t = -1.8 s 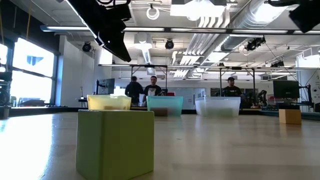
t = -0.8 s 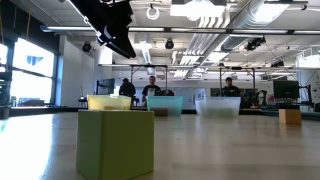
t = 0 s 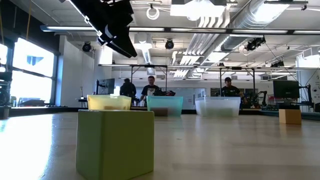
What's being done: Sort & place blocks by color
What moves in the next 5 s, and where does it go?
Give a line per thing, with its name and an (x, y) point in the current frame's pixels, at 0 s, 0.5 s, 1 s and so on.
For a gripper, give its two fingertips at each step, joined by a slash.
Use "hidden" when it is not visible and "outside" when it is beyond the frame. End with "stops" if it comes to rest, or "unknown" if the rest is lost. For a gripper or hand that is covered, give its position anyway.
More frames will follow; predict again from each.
orange block: hidden hidden (291, 67) (211, 37) (186, 22) (174, 10) (167, 3) (166, 2) stops
robot's left gripper: (132, 57)/(136, 56) (134, 57)/(138, 54) (146, 46)/(147, 41) (155, 33)/(153, 29) (162, 13)/(160, 8) (163, 10)/(161, 5) (164, 9)/(163, 5) outside outside outside (169, 2)/(169, 1)
robot's right gripper: outside outside (286, 62)/(293, 68) (202, 33)/(206, 41) (173, 6)/(175, 14) outside/(169, 8) outside/(169, 4) outside/(168, 2) outside outside/(168, 1) outside/(168, 0)

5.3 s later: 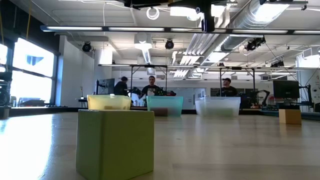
orange block: (166, 1) (155, 34) (129, 67) (118, 82) (114, 98) (113, 107) stops
robot's left gripper: (169, 2)/(169, 1) (157, 34)/(157, 35) (125, 70)/(126, 72) (116, 82)/(116, 84) (114, 84)/(115, 89) (114, 83)/(116, 87) (130, 76)/(133, 75) (132, 71)/(136, 64) (129, 69)/(135, 60) stops
robot's right gripper: outside/(168, 0) (166, 5)/(171, 26) (171, 36)/(179, 52) (177, 49)/(185, 63) (185, 54)/(194, 69) (219, 47)/(231, 69) (301, 19)/(319, 54) outside outside outside outside

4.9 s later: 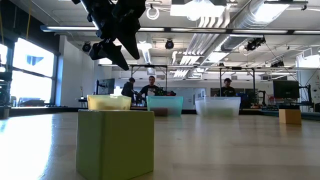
red block: hidden hidden hidden (222, 66) (184, 57) (173, 75) (170, 86) (168, 83) (166, 87) (165, 104) (164, 111)
robot's left gripper: (128, 69)/(137, 61) (128, 69)/(137, 61) (129, 69)/(137, 61) (144, 58)/(148, 48) (146, 53)/(146, 45) (146, 54)/(147, 45) (146, 55)/(148, 47) (146, 55)/(148, 48) (146, 55)/(149, 48) (144, 55)/(146, 46) (136, 46)/(130, 38)
robot's right gripper: outside outside outside (245, 76)/(249, 83) (170, 51)/(173, 56) (167, 70)/(170, 73) (165, 84)/(169, 89) (164, 81)/(168, 86) (159, 76)/(164, 82) (161, 70)/(166, 74) (166, 53)/(171, 59)

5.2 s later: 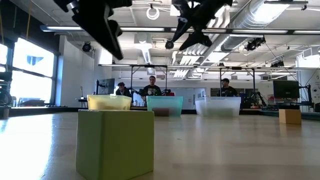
green block: (115, 144) (115, 144) (115, 144) (115, 144) (115, 144) (115, 144) (115, 144) (115, 144) (115, 144) (131, 128) (151, 107)
robot's left gripper: (123, 57)/(117, 52) (96, 68)/(96, 60) (93, 68)/(96, 60) (94, 68)/(97, 60) (94, 68)/(97, 60) (95, 68)/(98, 61) (95, 68)/(99, 61) (96, 68)/(99, 61) (97, 68)/(101, 61) (98, 68)/(101, 61) (102, 68)/(105, 63)
robot's right gripper: (173, 43)/(178, 50) (180, 9)/(183, 22) outside outside outside (154, 1)/(126, 19) (147, 40)/(113, 52) (146, 70)/(108, 75) (135, 126)/(102, 120) (115, 126)/(102, 124) (147, 114)/(139, 113)

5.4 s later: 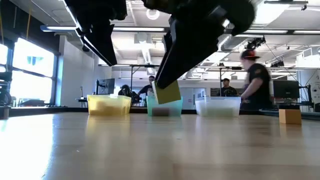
green block: (166, 91) (184, 76) (205, 76) (219, 89) (225, 112) stops
robot's left gripper: (112, 65)/(115, 65) (119, 61)/(121, 64) (120, 62)/(122, 66) (121, 64)/(124, 68) (120, 66)/(124, 69) (122, 67)/(127, 69) (123, 66)/(128, 68) (126, 67)/(130, 69) (129, 67)/(134, 67) stops
robot's right gripper: (160, 87)/(158, 87) (177, 74)/(179, 73) (200, 75)/(202, 73) (214, 86)/(216, 85) (217, 89)/(221, 87) (231, 85)/(236, 85) (258, 73)/(261, 74) (279, 83)/(279, 85) (298, 106)/(289, 105) (295, 116)/(285, 115) (290, 117)/(288, 117)

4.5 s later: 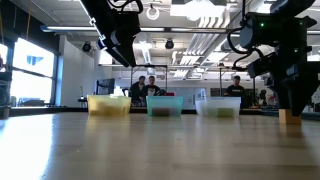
orange block: (290, 116) (288, 116) (268, 99) hidden hidden hidden hidden hidden hidden (129, 69) (119, 75)
robot's left gripper: (129, 67)/(135, 67) (129, 67)/(135, 67) (129, 66)/(135, 67) (156, 46)/(159, 45) (173, 19)/(176, 17) (178, 1)/outside outside outside (173, 14)/(174, 15) (138, 62)/(138, 64) (119, 75)/(120, 77)
robot's right gripper: (295, 116)/(285, 115) (290, 117)/(288, 117) (274, 103)/(274, 105) (220, 49)/(221, 54) outside outside outside outside outside/(183, 10) (179, 12)/(186, 23) (183, 26)/(190, 35)

